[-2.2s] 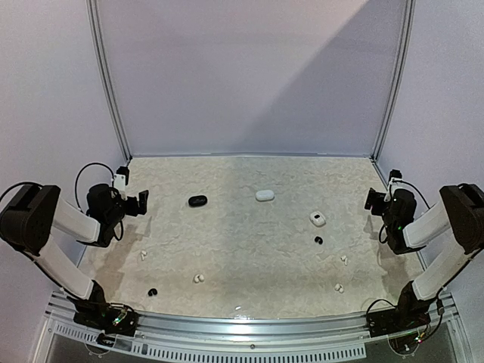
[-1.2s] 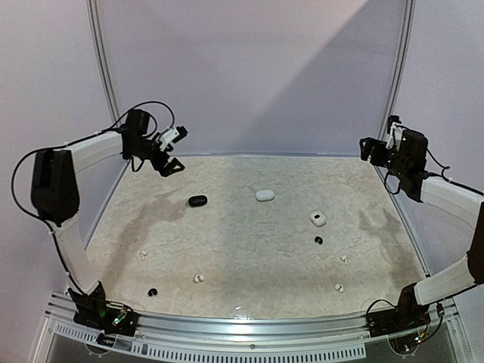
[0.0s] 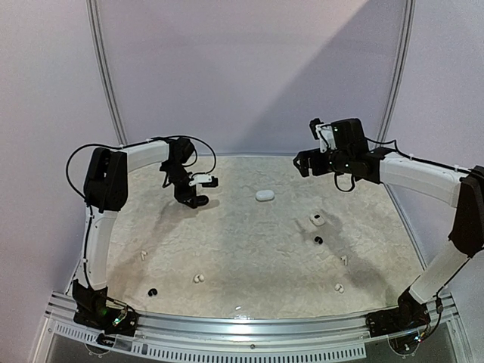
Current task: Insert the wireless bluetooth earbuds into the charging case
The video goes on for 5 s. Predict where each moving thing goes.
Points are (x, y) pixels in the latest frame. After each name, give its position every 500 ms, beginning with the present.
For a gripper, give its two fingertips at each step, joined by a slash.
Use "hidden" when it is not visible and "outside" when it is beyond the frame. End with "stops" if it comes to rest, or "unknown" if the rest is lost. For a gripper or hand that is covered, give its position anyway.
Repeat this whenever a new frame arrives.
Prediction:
black charging case: (199, 201) (210, 185) (224, 168) (228, 166) (228, 161) (226, 125) (224, 126) (223, 130) stops
robot's left gripper: (194, 199)/(195, 207) (200, 165)/(200, 175) (219, 163)/(218, 176) (223, 160)/(222, 173) (210, 148)/(212, 179) (203, 145)/(205, 159) (212, 130)/(214, 143) (216, 129)/(216, 137) stops
robot's right gripper: (295, 162)/(320, 156) (265, 141)/(288, 141) (226, 162)/(239, 162) (230, 170)/(233, 171) (231, 169)/(234, 168) (235, 131)/(235, 126) (231, 136)/(231, 130) (231, 140)/(231, 134) (231, 139)/(231, 133) stops

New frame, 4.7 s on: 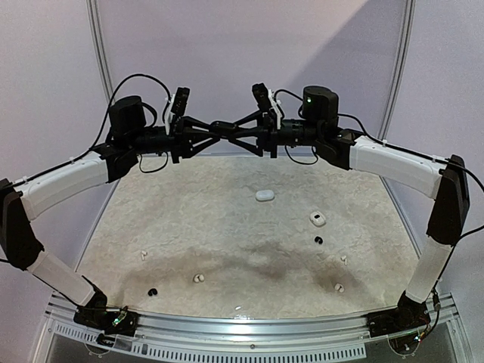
black charging case: (224, 130) (222, 135) (223, 142) (224, 151) (222, 154) (215, 158) (205, 164) (200, 168) stops
black earbud: (318, 240) (318, 240) (318, 240) (318, 240) (318, 240) (318, 240) (318, 240) (318, 240) (316, 241) (312, 243) (308, 247)
robot's left gripper: (218, 131)/(218, 137) (217, 135)/(217, 142) (216, 146)/(216, 155) (217, 151)/(217, 158) (215, 158)/(216, 163) (208, 163)/(210, 168) (196, 171)/(198, 177) (194, 173)/(196, 179) stops
robot's right gripper: (230, 138)/(232, 128) (228, 142)/(230, 132) (226, 138)/(229, 129) (226, 140)/(229, 130) (227, 131)/(232, 121) (293, 139)/(306, 140) (322, 223)/(333, 222) (320, 232)/(328, 231) (318, 238)/(323, 238) (312, 242)/(315, 241) (308, 246)/(312, 246)

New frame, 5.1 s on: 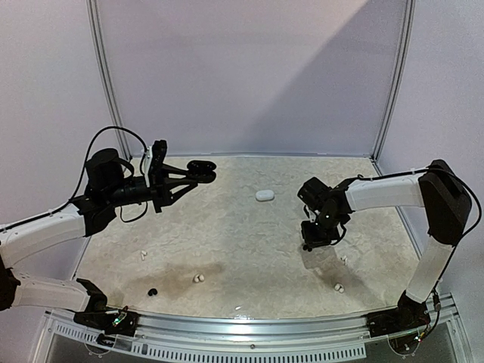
black charging case: (201, 172) (201, 173) (201, 173) (201, 174) (201, 173) (199, 162) (199, 161) (199, 160) stops
black earbud: (307, 248) (303, 250) (299, 253) (297, 256) (293, 245) (250, 178) (220, 153) (206, 151) hidden hidden hidden
robot's left gripper: (194, 176)/(196, 182) (194, 177)/(196, 183) (195, 177)/(196, 184) (194, 178)/(196, 185) (194, 177)/(196, 184) (193, 168)/(195, 174) (193, 166)/(196, 171) (193, 166)/(196, 171) (193, 165)/(196, 171) (192, 164)/(195, 169) (191, 162)/(194, 166)
robot's right gripper: (307, 247)/(311, 246) (302, 250)/(306, 250) (299, 253)/(301, 253) (299, 256)/(299, 256) (300, 247)/(300, 247) (254, 172)/(254, 172) (220, 141)/(220, 141) (210, 147)/(210, 147) (208, 153)/(208, 153) (207, 151)/(207, 151) (205, 155)/(209, 151)

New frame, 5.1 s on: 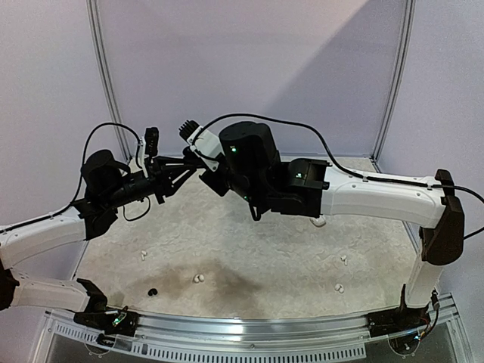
black charging case: (197, 157) (195, 155) (194, 154) (195, 158) (196, 160) (196, 160) (189, 157) (139, 141) (128, 160) (132, 166) (133, 165)
robot's left gripper: (191, 162)/(194, 166) (191, 161)/(194, 165) (187, 159)/(190, 165) (189, 163)/(192, 169) (189, 165)/(192, 171) (189, 165)/(192, 170) (183, 164)/(187, 167) (134, 147)/(139, 148) (123, 170)/(129, 170) (128, 174)/(134, 174) (128, 172)/(134, 173)
robot's right gripper: (205, 155)/(209, 151) (213, 160)/(221, 152) (214, 148)/(220, 142) (203, 153)/(206, 150) (202, 157)/(204, 156) (199, 154)/(204, 149) (204, 129)/(213, 123) (178, 187)/(198, 177) (145, 287)/(158, 267) (150, 295)/(159, 279) (152, 293)/(155, 286)

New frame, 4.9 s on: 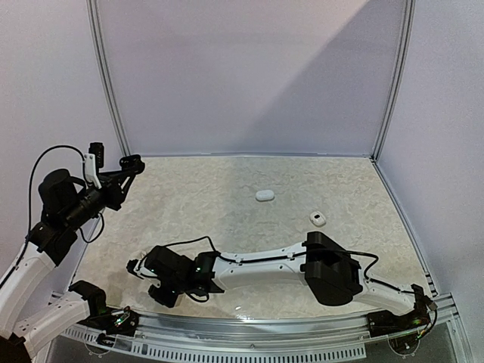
black charging case: (132, 165) (134, 166) (149, 175) (164, 180) (164, 180) (164, 179) (164, 179) (164, 179) (166, 182) (172, 191) (179, 209)
black earbud: (153, 292) (163, 283) (226, 258) hidden hidden (269, 275) (268, 275) (268, 275) (264, 271) (253, 257) hidden
robot's left gripper: (128, 172)/(133, 173) (129, 173)/(135, 174) (144, 181)/(149, 183) (159, 186)/(163, 189) (159, 186)/(163, 189) (159, 185)/(162, 188) (158, 185)/(162, 188) (158, 184)/(162, 187) (158, 184)/(162, 188) (163, 190)/(166, 195) (177, 217)/(176, 225)
robot's right gripper: (152, 293)/(155, 286) (164, 282)/(166, 277) (227, 258)/(231, 254) (267, 277)/(273, 272) (266, 285)/(281, 272) (266, 252)/(275, 247) (269, 265)/(275, 262) (268, 273)/(273, 270) (265, 276)/(267, 275) (263, 272)/(264, 271) (199, 197)/(200, 196)

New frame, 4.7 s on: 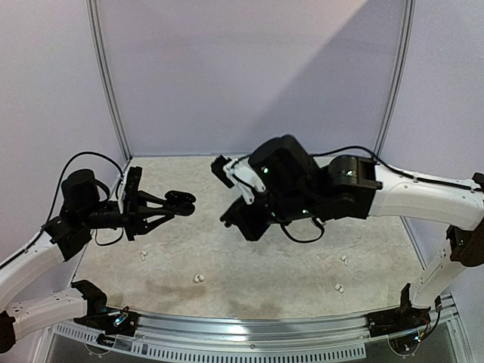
black charging case: (180, 203) (178, 215) (175, 225) hidden hidden (178, 222) (180, 222) (185, 222) (189, 204) (195, 210) (198, 225)
robot's left gripper: (173, 206)/(173, 214) (178, 223)/(175, 232) (177, 227)/(174, 237) (179, 228)/(176, 238) (179, 228)/(177, 238) (180, 226)/(177, 236) (180, 224)/(178, 234) (180, 220)/(180, 229) (184, 211)/(186, 216) (190, 208)/(194, 205) (193, 228)/(200, 222)
robot's right gripper: (226, 219)/(226, 218) (171, 210)/(172, 208) (172, 219)/(172, 218) (173, 222)/(174, 221) (173, 229)/(175, 224) (169, 233)/(174, 218) (183, 180)/(195, 167) (184, 210)/(195, 200) (247, 192)/(264, 185) (312, 203)/(338, 201) (307, 223)/(328, 216)

